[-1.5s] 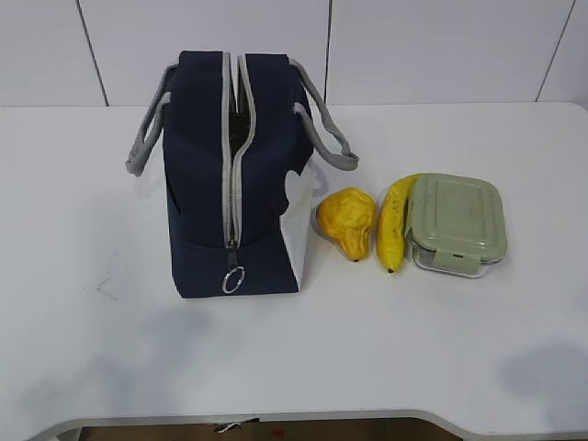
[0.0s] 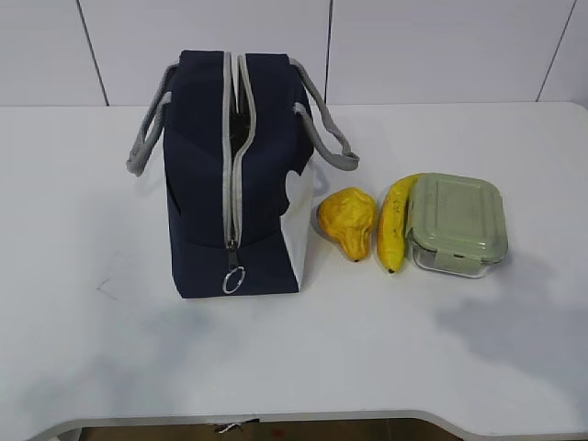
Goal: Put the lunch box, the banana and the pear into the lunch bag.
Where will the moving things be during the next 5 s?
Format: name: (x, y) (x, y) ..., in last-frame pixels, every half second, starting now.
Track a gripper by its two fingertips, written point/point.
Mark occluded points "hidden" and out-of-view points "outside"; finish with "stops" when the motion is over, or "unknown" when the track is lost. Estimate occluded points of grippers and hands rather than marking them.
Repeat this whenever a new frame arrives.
lunch box with green lid: (457, 223) (457, 223) (457, 223) (457, 223) (457, 223) (457, 223) (456, 223) (455, 222) (443, 220) (436, 220) (437, 221)
yellow banana: (401, 211) (401, 211) (401, 211) (401, 211) (401, 211) (401, 211) (401, 211) (401, 210) (391, 207) (385, 206) (387, 206)
robot's right gripper: outside (551, 230)/outside (510, 190)/(545, 210) (541, 172)/(559, 198) (539, 184)/(560, 212) (510, 199)/(528, 228) (499, 197)/(515, 224) (483, 209)/(499, 235) (456, 213)/(472, 239) (455, 213)/(465, 235) (453, 210)/(463, 232)

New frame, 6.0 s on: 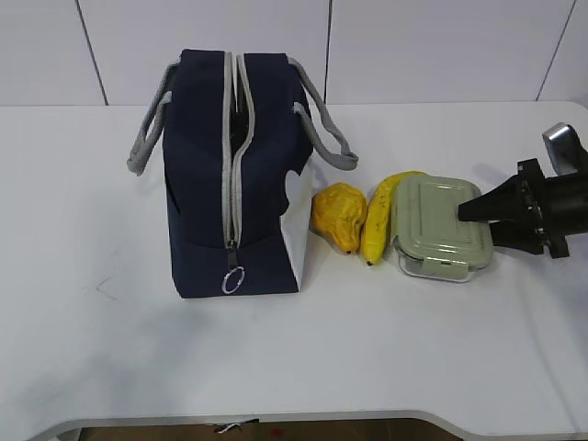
navy lunch bag: (237, 175) (237, 175) (237, 175) (237, 175) (237, 175) (237, 175) (238, 172) (237, 168) (229, 166) stops
lunch box with green lid: (442, 227) (440, 163) (438, 99) (389, 41) (345, 25) (310, 41) (289, 71) (281, 117) (253, 147) (241, 157) (235, 162)
robot's left gripper: outside outside outside outside (113, 82)/(138, 65) (173, 112)/(197, 98) (185, 87)/(188, 86) (200, 83)/(202, 81) (216, 92)/(219, 91) (217, 89)/(219, 88) (220, 103)/(222, 102)
robot's right gripper: (459, 215)/(470, 235) (478, 168)/(491, 189) (479, 82)/(491, 108) (404, 9)/(415, 43) outside/(386, 24) (334, 19)/(348, 51) (309, 60)/(325, 86) (306, 118)/(326, 135) (242, 143)/(263, 157) (241, 162)/(261, 176) (243, 167)/(266, 183)

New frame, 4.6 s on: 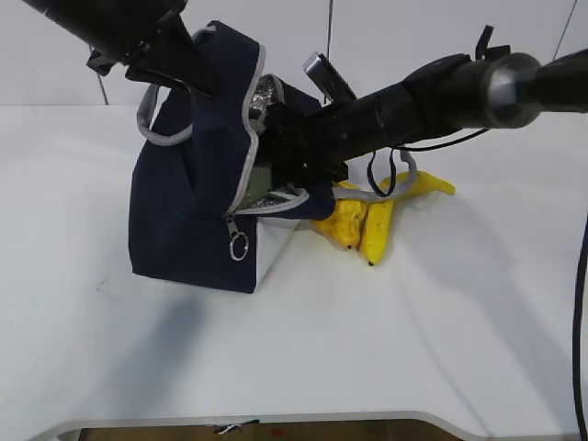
navy lunch bag: (226, 165) (225, 167) (221, 167) (217, 168) (211, 170) (211, 170) (211, 170) (206, 173) (201, 175) (197, 177) (200, 174)
lunch box with green lid: (239, 158) (234, 163) (232, 172) (227, 181) (220, 188) (220, 188) (220, 188) (213, 191) (205, 194) (199, 197) (204, 194)
yellow banana: (391, 205) (391, 205) (393, 205) (393, 205) (393, 205) (393, 205) (393, 205) (374, 158) (355, 111) (321, 62) (269, 41)
robot's left gripper: (217, 93)/(220, 92) (220, 103)/(222, 102) (210, 111)/(213, 110) (206, 113)/(209, 112) (201, 116)/(204, 116) (201, 116)/(204, 116) (201, 117)/(204, 116) (201, 117)/(204, 116) (189, 123)/(192, 123) (181, 126)/(183, 126) (191, 116)/(194, 115)
robot's right gripper: (241, 162)/(261, 176) (241, 168)/(265, 185) (264, 162)/(287, 175) (313, 107)/(342, 113) (386, 133)/(423, 134) (377, 170)/(412, 173) (373, 196)/(407, 200) (377, 202)/(396, 204) (374, 153)/(392, 152) (291, 22)/(308, 31) outside

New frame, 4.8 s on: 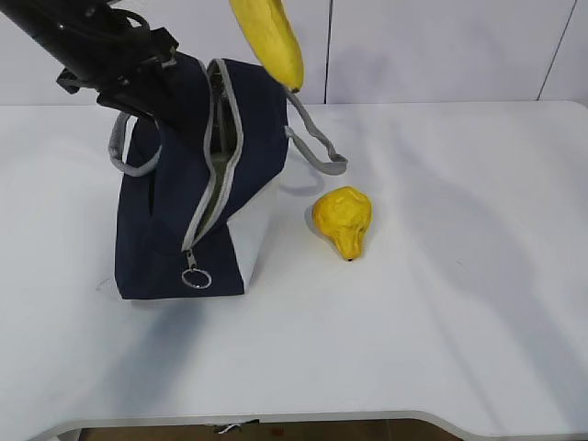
navy lunch bag: (197, 177) (205, 169) (219, 165) (218, 165) (219, 165) (216, 165) (193, 169) (182, 168) stops
lunch box with green lid: (199, 197) (211, 191) (220, 190) (220, 190) (220, 190) (218, 190) hidden (181, 198) stops
yellow banana: (266, 28) (274, 61) (275, 145) (263, 152) (248, 154) (240, 158) (213, 161) (197, 160) stops
robot's left gripper: (183, 125)/(186, 124) (199, 106)/(202, 105) (209, 101)/(212, 99) (213, 99)/(215, 98) (214, 98)/(216, 96) (208, 96)/(210, 95) (156, 106)/(158, 105) (127, 107)/(129, 105) stops
robot's right gripper: outside (260, 30)/(274, 39) (257, 127)/(272, 131) (239, 130)/(254, 134) (221, 120)/(258, 134) (263, 84)/(300, 87) (334, 64)/(379, 61) (354, 166)/(399, 161) (331, 191)/(372, 184) (324, 197)/(362, 188) (320, 211)/(358, 202)

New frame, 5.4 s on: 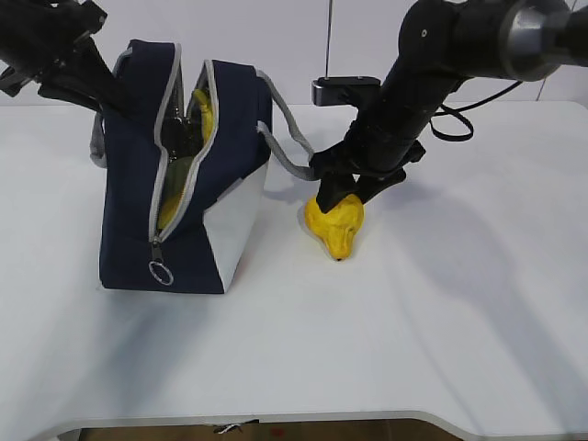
yellow banana: (193, 161) (193, 161) (193, 161) (193, 161) (194, 161) (195, 161) (200, 160) (203, 158) stops
yellow pear: (334, 221) (341, 219) (367, 193) (386, 154) (370, 97) (279, 75) (223, 84) hidden hidden hidden hidden
robot's left gripper: (126, 111)/(128, 109) (126, 111)/(128, 109) (126, 111)/(128, 110) (126, 111)/(128, 110) (131, 107)/(133, 106) (135, 104)/(137, 102) (141, 98)/(143, 96) stops
robot's right gripper: (324, 209)/(353, 202) (329, 204)/(357, 197) (348, 174)/(379, 166) (384, 127)/(418, 117) (362, 72)/(398, 68) (273, 54)/(306, 64) (208, 53)/(236, 70) (206, 85)/(241, 105) (199, 27)/(234, 45) (253, 77)/(291, 84) (249, 109)/(286, 116)

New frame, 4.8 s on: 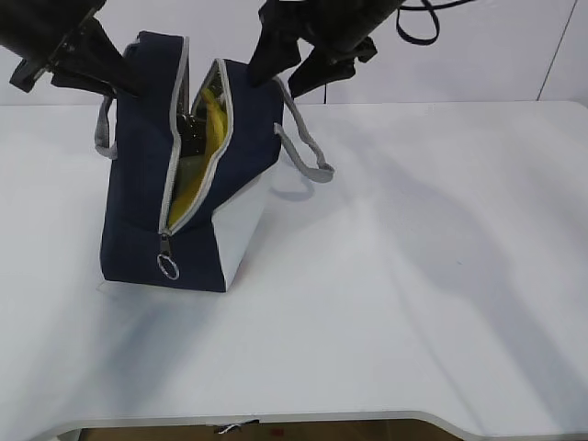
navy lunch bag: (187, 164) (187, 164) (240, 155) (318, 142) (313, 166) (317, 169) (321, 171) (324, 172) stops
lunch box with green lid: (184, 197) (184, 197) (240, 186) (323, 170) (320, 188) (325, 193) (330, 197) (335, 201) stops
yellow banana: (205, 156) (206, 156) (252, 153) (317, 148) (311, 173) hidden hidden hidden hidden hidden hidden
robot's left gripper: (143, 96)/(146, 94) (143, 96)/(146, 94) (177, 103)/(179, 101) (250, 90)/(252, 88) (256, 111)/(258, 109) (266, 118)/(286, 96) (235, 98)/(264, 62) (126, 56)/(157, 47) (57, 16)/(89, 13) (59, 16)/(90, 13) (66, 15)/(96, 11)
robot's right gripper: (251, 86)/(289, 93) (251, 116)/(281, 122) (280, 116)/(282, 116) (354, 63)/(356, 62) (351, 89)/(356, 87) (336, 91)/(370, 84) (348, 26)/(387, 21) outside (437, 48)/(478, 39) (432, 199)/(469, 178) (479, 317)/(498, 274)

